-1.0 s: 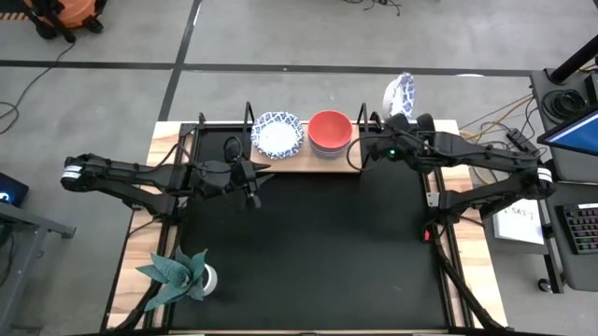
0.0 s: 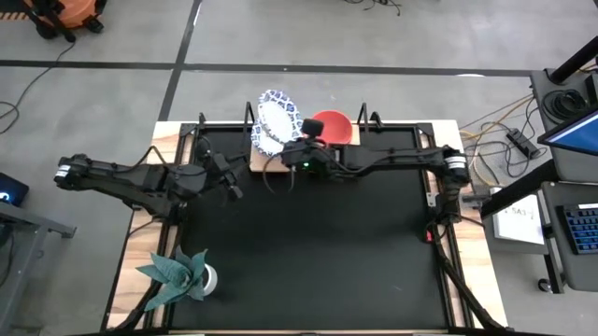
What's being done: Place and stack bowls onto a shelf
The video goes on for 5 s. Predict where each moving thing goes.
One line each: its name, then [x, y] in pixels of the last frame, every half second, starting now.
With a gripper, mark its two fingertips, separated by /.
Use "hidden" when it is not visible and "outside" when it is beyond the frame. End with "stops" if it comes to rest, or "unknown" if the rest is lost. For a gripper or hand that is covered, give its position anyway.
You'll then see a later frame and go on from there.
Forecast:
blue and white patterned bowl: [279, 119] [276, 118] [278, 133] stops
left gripper: [249, 162]/[244, 155] [247, 161]/[242, 153] [247, 161]/[242, 153] [249, 165]/[245, 157] [253, 179]/[249, 171] [253, 198]/[251, 190] [244, 192]/[243, 187] [236, 183]/[235, 178] [230, 189]/[230, 184] [229, 200]/[230, 195] [232, 205]/[234, 201]
right gripper: [284, 143]/[280, 147] [278, 139]/[274, 143] [272, 147]/[268, 154] [288, 164]/[284, 172] [337, 180]/[336, 188] [358, 201]/[363, 210] [368, 198]/[371, 207] [381, 197]/[383, 205] [385, 202]/[388, 210] [382, 201]/[384, 207] [379, 194]/[379, 200]

